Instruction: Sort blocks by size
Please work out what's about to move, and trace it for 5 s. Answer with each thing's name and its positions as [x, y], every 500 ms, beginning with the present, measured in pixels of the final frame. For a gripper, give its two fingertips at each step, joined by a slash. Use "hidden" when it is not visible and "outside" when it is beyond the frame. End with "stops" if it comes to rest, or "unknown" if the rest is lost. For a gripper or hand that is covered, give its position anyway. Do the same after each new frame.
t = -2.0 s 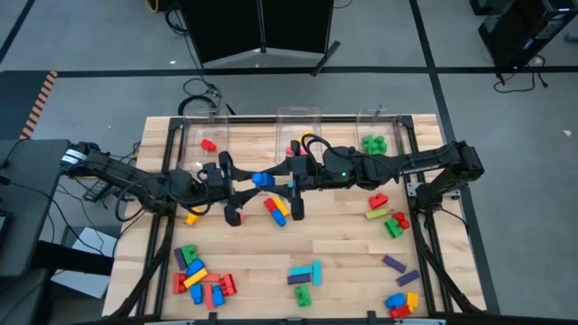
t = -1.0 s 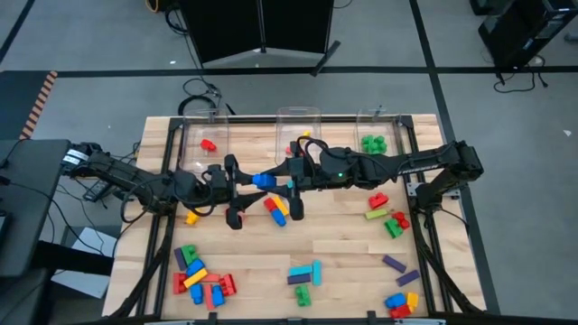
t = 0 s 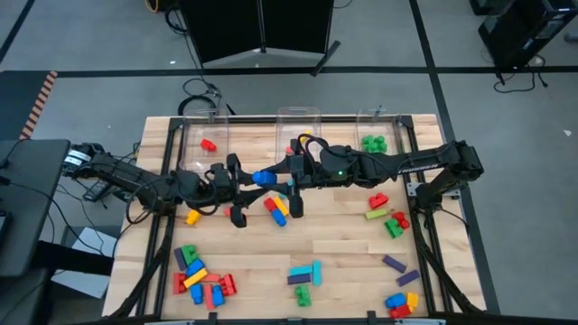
blue toy block: [264, 178] [260, 180] [261, 181] [261, 181] [262, 181] [262, 182] [266, 188] [289, 225] [314, 243] [315, 233] [315, 233]
robot's left gripper: [269, 179]/[270, 188] [269, 179]/[270, 189] [269, 179]/[270, 188] [270, 183]/[270, 193] [270, 179]/[271, 188] [270, 178]/[271, 188] [269, 174]/[271, 189] [269, 170]/[270, 186] [270, 174]/[273, 189] [273, 180]/[276, 195] [299, 201]/[297, 216]
robot's right gripper: [261, 186]/[261, 174] [261, 187]/[262, 172] [261, 189]/[262, 168] [261, 188]/[262, 168] [260, 187]/[261, 171] [261, 184]/[261, 175] [261, 185]/[261, 177] [262, 186]/[262, 179] [289, 175]/[290, 170] [334, 200]/[334, 200] [348, 226]/[348, 225]

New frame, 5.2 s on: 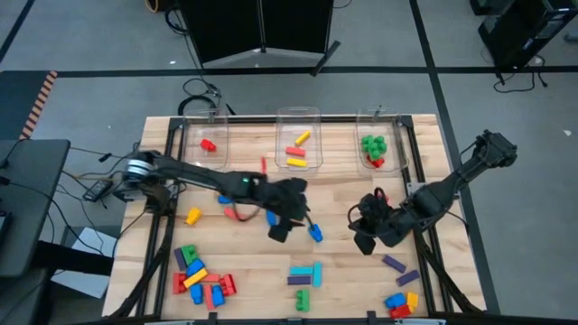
blue toy block: [315, 233] [315, 233] [317, 233] [318, 233] [317, 218] [317, 203] [294, 156] [246, 110] [208, 124] hidden hidden
robot's left gripper: [310, 211]/[305, 225] [320, 225]/[312, 235] [319, 226]/[310, 236] [318, 228]/[312, 236] [312, 226]/[308, 234] [314, 203]/[312, 211] [290, 154]/[290, 163] [236, 104]/[240, 112] [203, 129]/[209, 133] [205, 154]/[211, 158] [208, 156]/[214, 160]
robot's right gripper: [349, 228]/[350, 227] [353, 235]/[353, 234] [353, 235]/[353, 234] [352, 233]/[352, 232] [351, 230]/[352, 229] [351, 230]/[352, 229] [351, 229]/[351, 228] [349, 225]/[350, 224] [347, 218]/[347, 218] [344, 215]/[344, 214] [343, 212]/[343, 212]

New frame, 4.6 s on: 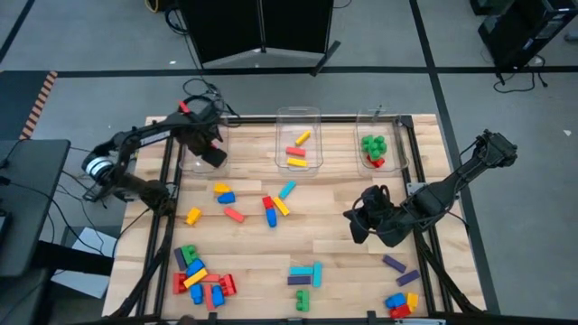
robot's left gripper: [206, 155]/[212, 159] [207, 155]/[214, 160] [206, 149]/[216, 156] [203, 135]/[214, 143] [206, 137]/[217, 144] [222, 153]/[231, 162] [234, 173]/[241, 183] [249, 192]/[255, 203] [255, 205]/[261, 217] [259, 209]/[265, 221] [260, 209]/[266, 221]
robot's right gripper: [344, 214]/[344, 214] [343, 212]/[343, 212] [343, 212]/[343, 212] [344, 214]/[344, 214] [344, 215]/[344, 214] [346, 213]/[347, 212] [356, 221]/[360, 217] [365, 233]/[372, 224] [374, 244]/[381, 236] [390, 265]/[396, 256] [392, 267]/[397, 257]

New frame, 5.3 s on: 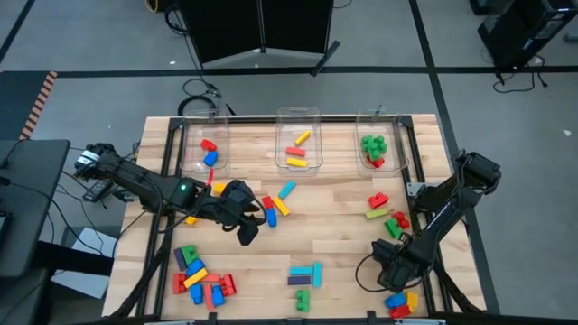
robot's left gripper: [260, 210]/[266, 221] [262, 209]/[265, 223] [262, 206]/[264, 221] [235, 192]/[237, 207] [219, 188]/[220, 202] [214, 183]/[215, 197] [213, 182]/[215, 196] [218, 186]/[220, 198] [232, 214]/[232, 227] [234, 242]/[230, 254] [233, 245]/[235, 257]
robot's right gripper: [390, 268]/[393, 262] [388, 268]/[391, 262] [365, 254]/[369, 248] [321, 201]/[325, 195] [290, 139]/[295, 134] [292, 154]/[297, 151] [291, 157]/[299, 152] [304, 145]/[311, 138] [341, 192]/[346, 184] [361, 227]/[366, 221] [360, 235]/[364, 228]

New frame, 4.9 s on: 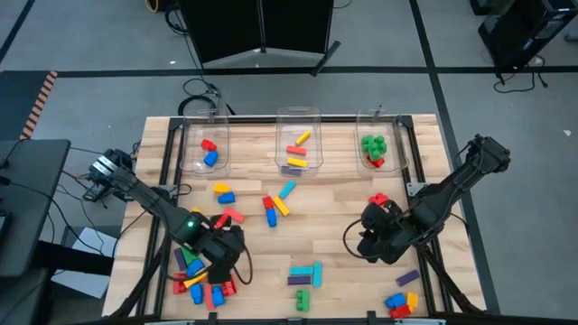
robot's left gripper: [233, 247]/[233, 259] [231, 241]/[235, 252] [210, 223]/[220, 233] [206, 220]/[223, 236] [197, 227]/[218, 237] [182, 245]/[206, 250] [183, 253]/[206, 256] [180, 253]/[203, 255] [178, 251]/[201, 252] [182, 255]/[204, 255] [190, 253]/[202, 254]

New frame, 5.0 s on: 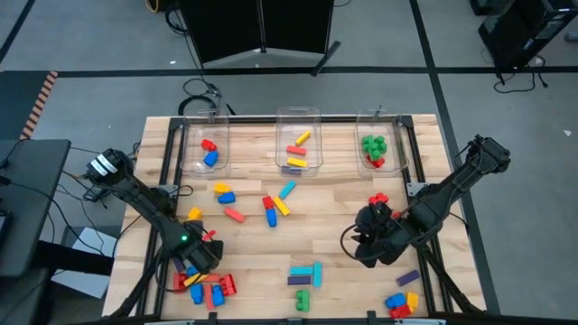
green toy block: hidden hidden [218, 210] [234, 184] [253, 171] [269, 166] [285, 162] [285, 158] stops
robot's left gripper: [190, 253]/[202, 254] [200, 243]/[210, 244] [220, 212]/[228, 215] [238, 178]/[243, 185] [262, 170]/[263, 177] [286, 172]/[285, 178] [290, 165]/[290, 170] [290, 161]/[290, 167] [289, 160]/[290, 166] stops
robot's right gripper: [352, 238]/[355, 231] [348, 235]/[351, 228] [334, 226]/[338, 220] [300, 217]/[306, 209] [290, 210]/[299, 201] [283, 198]/[291, 186] [282, 190]/[288, 179] [281, 177]/[286, 167] [282, 177]/[287, 167] [282, 180]/[288, 171] [286, 172]/[291, 163]

